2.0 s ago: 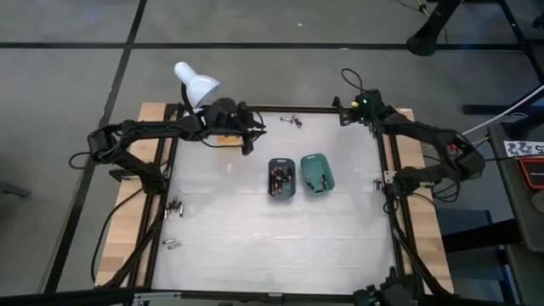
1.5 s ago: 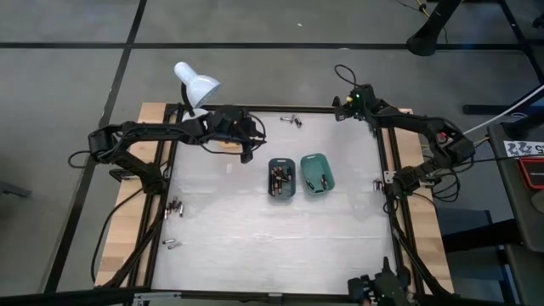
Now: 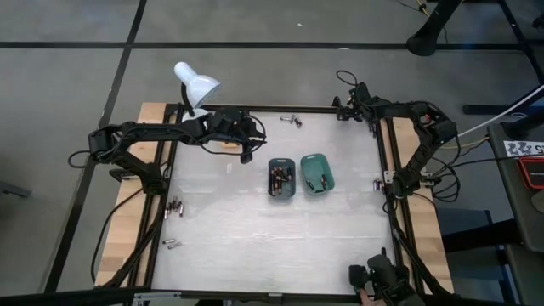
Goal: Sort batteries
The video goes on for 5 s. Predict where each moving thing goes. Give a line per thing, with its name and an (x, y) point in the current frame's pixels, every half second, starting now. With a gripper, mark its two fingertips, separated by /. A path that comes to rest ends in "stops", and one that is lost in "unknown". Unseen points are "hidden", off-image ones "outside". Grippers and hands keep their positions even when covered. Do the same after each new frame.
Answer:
black and copper battery: (371, 129) (371, 129) hidden hidden hidden hidden (284, 173) stops
robot's right gripper: (348, 115)/(361, 115) (349, 116)/(359, 116) (344, 117)/(354, 115) (330, 131)/(339, 125) (304, 160)/(308, 148) (285, 175)/(286, 163) (283, 176)/(284, 163) (285, 172)/(287, 154) (330, 146)/(336, 129) (355, 152)/(360, 135) (372, 181)/(375, 165)

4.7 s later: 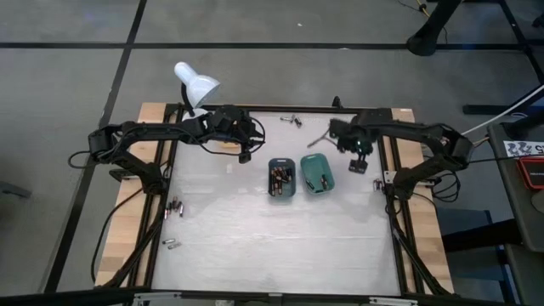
silver battery: (375, 185) (375, 185) (375, 185) (375, 186) (374, 187) (373, 189) (368, 190) (364, 190) (360, 192) (359, 197) hidden
robot's right gripper: (362, 166)/(366, 150) (369, 182)/(372, 166) (368, 185)/(371, 169) (366, 187)/(378, 175) (368, 195)/(379, 187) (368, 193)/(375, 188) (370, 192)/(370, 191) (366, 187)/(366, 186) (360, 176)/(361, 176) (361, 186)/(362, 185) (349, 206)/(356, 197)

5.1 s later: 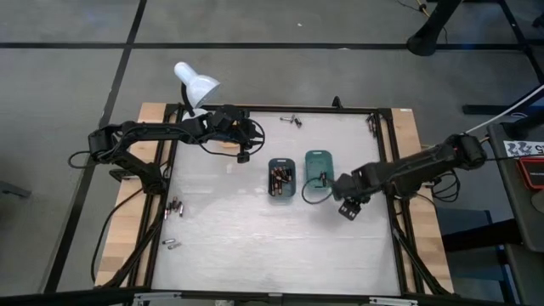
robot's left gripper: (264, 138)/(264, 142) (265, 142)/(265, 146) (267, 140)/(267, 145) (267, 140)/(267, 144) (271, 145)/(270, 149) (285, 164)/(283, 168) (291, 162)/(286, 169) (296, 159)/(290, 172) (296, 161)/(293, 171) (296, 160)/(296, 162) (293, 143)/(293, 144)
robot's right gripper: (351, 208)/(358, 198) (354, 207)/(359, 199) (356, 204)/(358, 201) (354, 205)/(354, 204) (335, 197)/(336, 196) (307, 180)/(307, 179) (293, 171)/(292, 170) (291, 166)/(291, 164) (291, 164)/(291, 162) (291, 163)/(291, 161) (297, 142)/(302, 131)

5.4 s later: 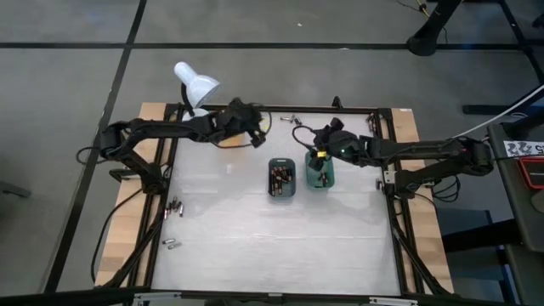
yellow plastic bin: (230, 128) (230, 128) (229, 128) (229, 130) (233, 137) (241, 153) (249, 161) (253, 165) (254, 168) stops
robot's left gripper: (261, 116)/(262, 117) (239, 115)/(240, 115) (235, 119)/(238, 121) (229, 123)/(235, 129) (240, 141)/(244, 146) (249, 159)/(253, 165) (260, 168)/(264, 174) (251, 170)/(255, 176) (252, 174)/(255, 181) (250, 157)/(252, 165) (257, 148)/(260, 155)
robot's right gripper: (304, 143)/(311, 131) (304, 143)/(311, 131) (304, 144)/(310, 132) (304, 145)/(310, 133) (303, 146)/(309, 134) (303, 148)/(308, 135) (302, 148)/(307, 136) (303, 142)/(310, 131) (303, 139)/(310, 128) (305, 133)/(312, 123) (296, 124)/(303, 115)

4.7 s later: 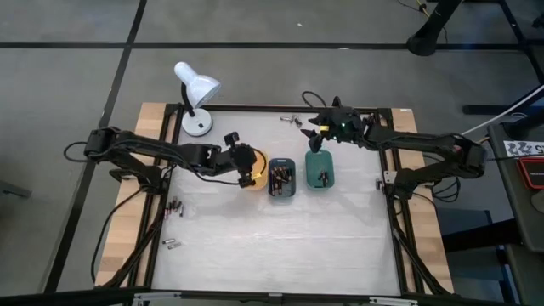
dark gray battery: (298, 123) hidden hidden (287, 131) (286, 145) hidden hidden hidden hidden hidden hidden
robot's left gripper: (254, 152)/(257, 159) (256, 142)/(258, 150) (254, 141)/(255, 149) stops
robot's right gripper: (301, 130)/(309, 121) (293, 123)/(301, 115) (294, 120)/(302, 114) (299, 120)/(305, 117) (300, 122)/(304, 120) (304, 125)/(304, 125) (295, 129)/(295, 129) (294, 122)/(302, 116) (289, 119)/(300, 114) (291, 123)/(300, 118) (299, 126)/(302, 124)

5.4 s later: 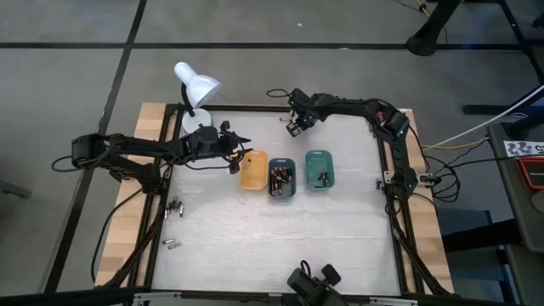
silver battery: hidden hidden hidden hidden hidden hidden hidden hidden (254, 169) (252, 175) (250, 181)
robot's left gripper: (251, 141)/(253, 149) (251, 142)/(253, 149) (251, 140)/(253, 147) (251, 141)/(253, 148) (251, 140)/(253, 148) (251, 141)/(253, 148) (250, 140)/(252, 147) (250, 138)/(253, 145) (251, 139)/(253, 147) (253, 140)/(255, 147) (278, 119)/(279, 126)
robot's right gripper: (304, 128)/(305, 127) (300, 127)/(300, 127) (292, 121)/(295, 119) (289, 126)/(299, 120) (291, 128)/(295, 126) (292, 131)/(293, 130) (271, 143)/(272, 143) (257, 162)/(258, 161) (257, 165)/(260, 157) (281, 145)/(284, 137) (307, 139)/(311, 133)

